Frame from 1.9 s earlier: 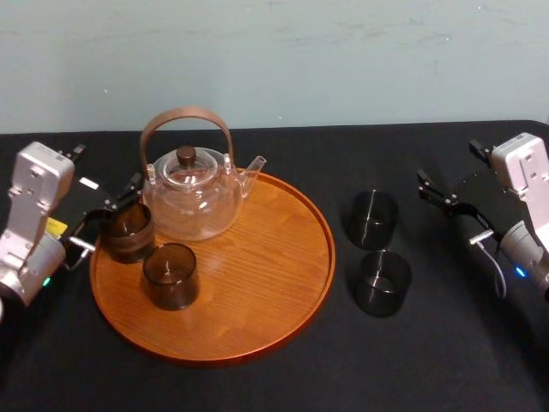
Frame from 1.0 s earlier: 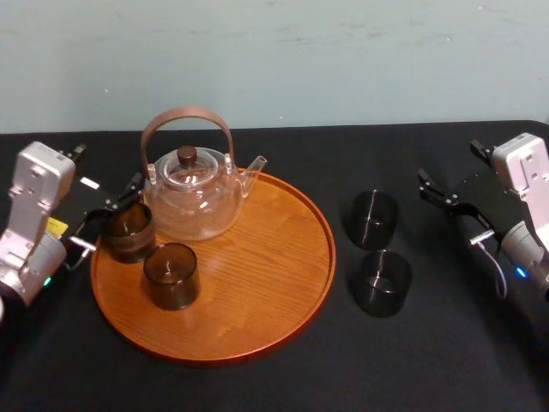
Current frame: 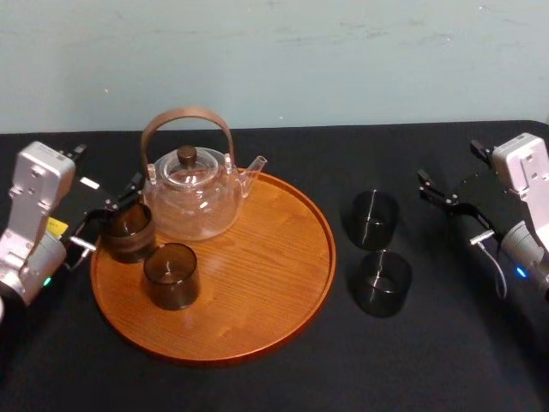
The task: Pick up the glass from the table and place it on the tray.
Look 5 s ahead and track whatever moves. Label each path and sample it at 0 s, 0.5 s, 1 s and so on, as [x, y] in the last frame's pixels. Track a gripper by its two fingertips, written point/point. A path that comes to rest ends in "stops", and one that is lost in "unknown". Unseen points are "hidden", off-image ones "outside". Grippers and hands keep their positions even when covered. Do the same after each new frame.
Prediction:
robot's right gripper: [423, 166]/[472, 141] [425, 165]/[474, 140] [418, 178]/[468, 148] [407, 219]/[454, 184] [387, 254]/[430, 216] [384, 274]/[424, 238] [386, 286]/[425, 250] [382, 295]/[420, 260] [373, 299]/[409, 265] [360, 289]/[395, 256] [350, 290]/[384, 258]

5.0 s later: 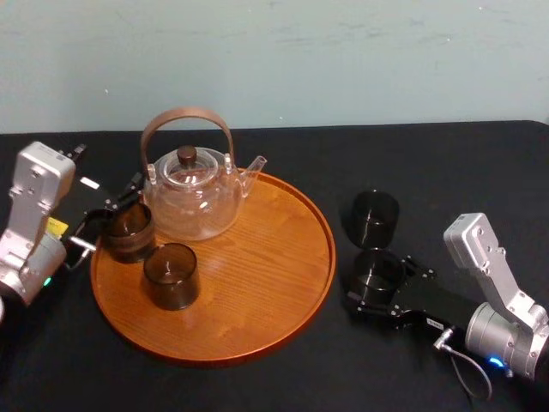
smoky glass cup: [377, 281] [377, 281] [377, 281] [362, 285] [322, 293] [295, 285] [276, 277] [268, 278] [262, 282] [259, 286] [258, 289]
robot's right gripper: [350, 290]/[384, 258] [351, 288]/[383, 258] [352, 288]/[383, 258] [343, 291]/[373, 258] [297, 311]/[323, 270] [265, 294]/[291, 254] [252, 289]/[278, 250] [244, 289]/[270, 250] [238, 295]/[263, 256] [237, 298]/[262, 259] [237, 300]/[264, 256]

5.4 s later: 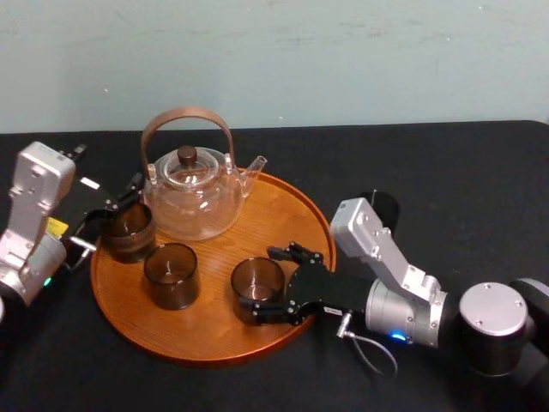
robot's right gripper: [239, 293]/[266, 248] [260, 289]/[287, 238] [336, 289]/[366, 244] [386, 262]/[420, 228] [388, 232]/[424, 206] [370, 226]/[404, 200] [356, 222]/[389, 196] [351, 218]/[383, 191] [351, 218]/[384, 191] [352, 218]/[384, 192] [351, 223]/[384, 197]

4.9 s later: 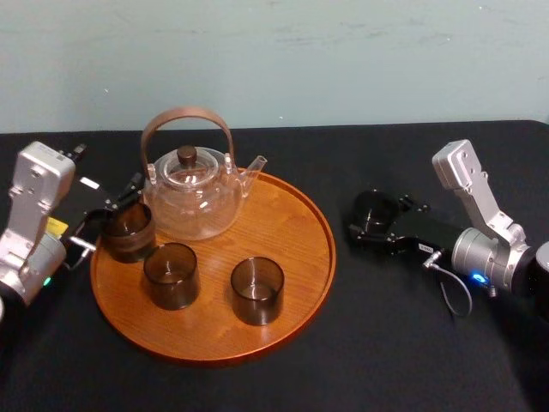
smoky glass cup: [373, 220] [373, 220] [373, 220] [374, 213] [345, 204] [309, 198] [292, 214] [287, 222] [287, 227] stops
robot's right gripper: [351, 223]/[384, 197] [351, 223]/[384, 197] [352, 221]/[382, 198] [352, 214]/[382, 190] [322, 209]/[351, 180] [284, 203]/[312, 172] [262, 221]/[288, 189] [266, 231]/[292, 201] [266, 232]/[295, 198] [272, 218]/[302, 183] [325, 210]/[357, 174]

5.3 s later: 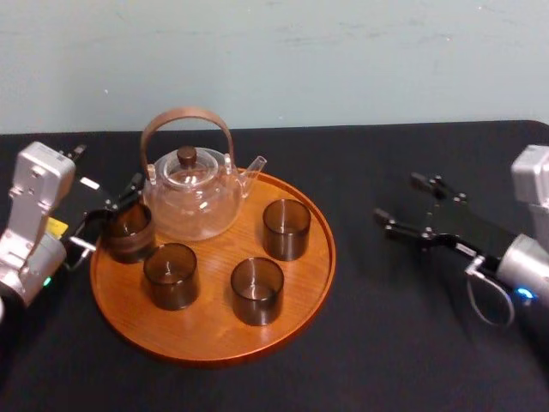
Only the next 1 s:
robot's right gripper: [379, 206]/[414, 175] [413, 207]/[451, 181] [411, 207]/[448, 181]

